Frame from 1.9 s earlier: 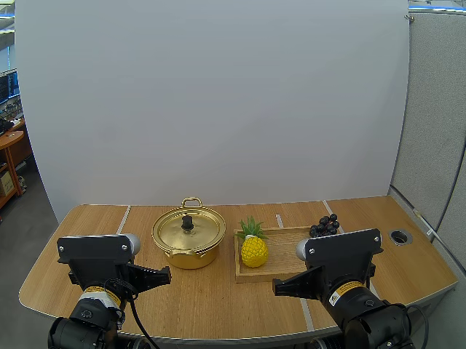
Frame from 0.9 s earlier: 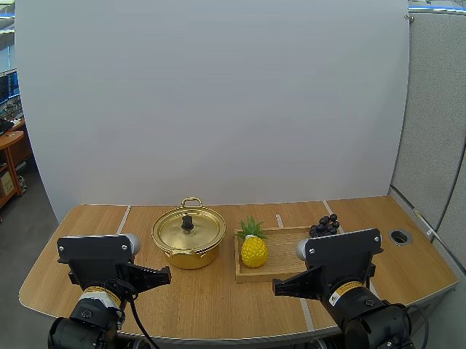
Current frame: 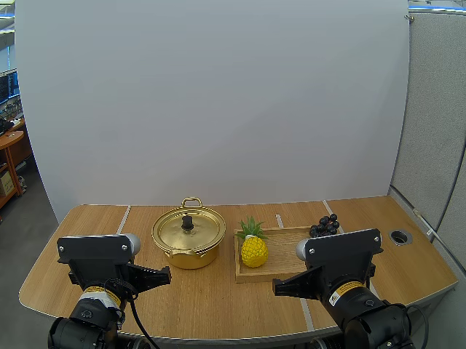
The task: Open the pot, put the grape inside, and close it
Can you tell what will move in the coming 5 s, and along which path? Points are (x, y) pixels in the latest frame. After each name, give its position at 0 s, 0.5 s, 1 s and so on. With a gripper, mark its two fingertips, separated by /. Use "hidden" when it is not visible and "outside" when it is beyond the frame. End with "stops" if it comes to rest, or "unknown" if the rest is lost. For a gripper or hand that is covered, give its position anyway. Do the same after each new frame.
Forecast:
left gripper: (127, 260)/(119, 260) (127, 259)/(119, 259) (126, 257)/(118, 257) (100, 213)/(87, 214) (62, 173)/(36, 175) (39, 177)/(7, 174) (60, 203)/(23, 195) (91, 231)/(47, 220) (129, 215)/(93, 204) (143, 221)/(102, 207) (144, 223)/(100, 207)
right gripper: (312, 268)/(320, 266) (312, 268)/(320, 266) (313, 265)/(320, 264) (324, 234)/(331, 234) (341, 216)/(351, 216) (363, 211)/(373, 211) (368, 210)/(379, 209) (369, 209)/(380, 208) (357, 207)/(372, 207) (349, 214)/(374, 215) (343, 215)/(381, 214)

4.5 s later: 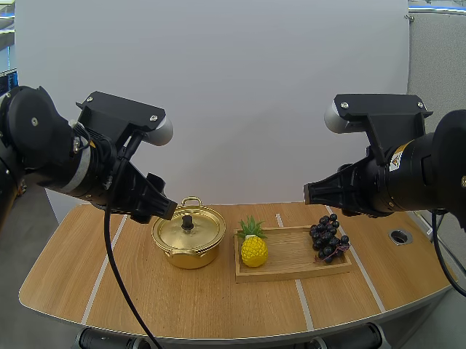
left gripper: (143, 221)/(102, 207) (144, 223)/(100, 207) (144, 225)/(99, 207) (142, 226)/(98, 208) (141, 226)/(98, 208) (147, 222)/(107, 206) (168, 230)/(137, 213) (180, 196)/(154, 181) (193, 194)/(170, 180) (196, 201)/(174, 187) (194, 219)/(172, 205)
right gripper: (349, 214)/(374, 215) (343, 215)/(381, 214) (339, 215)/(385, 214) (341, 213)/(387, 213) stops

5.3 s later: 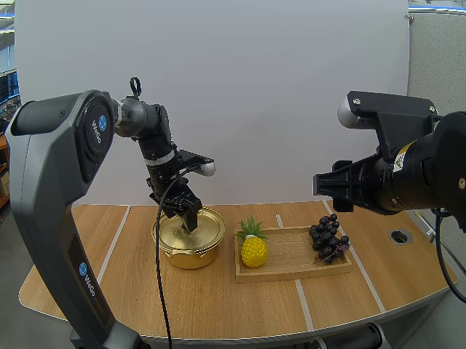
gold pot lid with black knob: (189, 228) (189, 228) (189, 228) (189, 228) (186, 208) (176, 176) (137, 98) (96, 27) hidden hidden hidden
left gripper: (191, 231)/(171, 217) (192, 231)/(175, 220) (192, 231)/(179, 223) (192, 231)/(183, 225) (188, 210)/(179, 205) (177, 179)/(168, 174) (139, 106)/(129, 101) outside outside outside outside

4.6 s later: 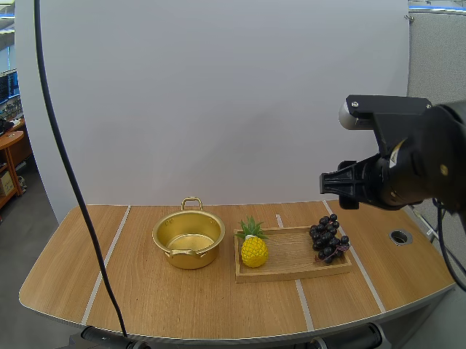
right gripper: (348, 209)/(393, 209) (339, 215)/(384, 213) (331, 221)/(374, 217) (335, 226)/(375, 222) (341, 230)/(377, 228) (342, 229)/(374, 232) (332, 223)/(361, 225) (329, 215)/(357, 217) (320, 223)/(348, 224) (311, 230)/(339, 232) (309, 236)/(335, 237)

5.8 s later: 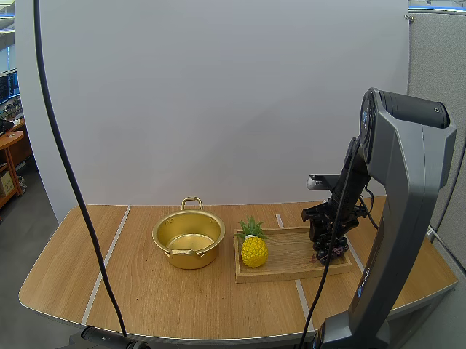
bunch of dark grapes: (328, 241) (325, 241) (325, 241) (325, 241) (323, 241) (317, 237) (314, 224) (318, 181) (305, 163) (289, 150) (246, 151)
right gripper: (312, 241)/(336, 242) (309, 242)/(333, 242) (308, 241)/(333, 242) (308, 243)/(330, 244) (311, 241)/(322, 242) (308, 230)/(318, 232) (307, 211)/(316, 214) (310, 165)/(319, 168) (298, 144)/(307, 147) (281, 129)/(290, 134) (237, 129)/(245, 133)

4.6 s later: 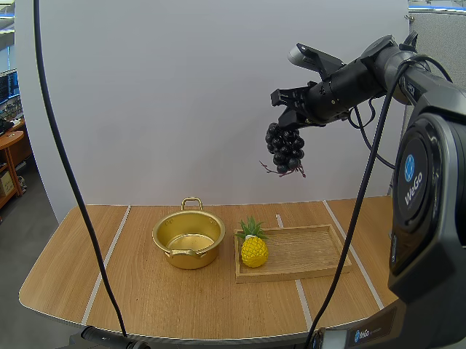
bunch of dark grapes: (285, 148) (235, 157) (181, 183) (178, 203) (186, 218) (191, 231) (190, 237) (189, 239) stops
right gripper: (277, 127)/(286, 131) (226, 134)/(234, 138) (167, 161)/(175, 165) (165, 186)/(171, 187) (174, 204)/(180, 202) (178, 222)/(184, 218) (174, 235)/(181, 229) (172, 243)/(180, 232) (170, 236)/(180, 219) (178, 210)/(190, 195) (189, 193)/(204, 178)

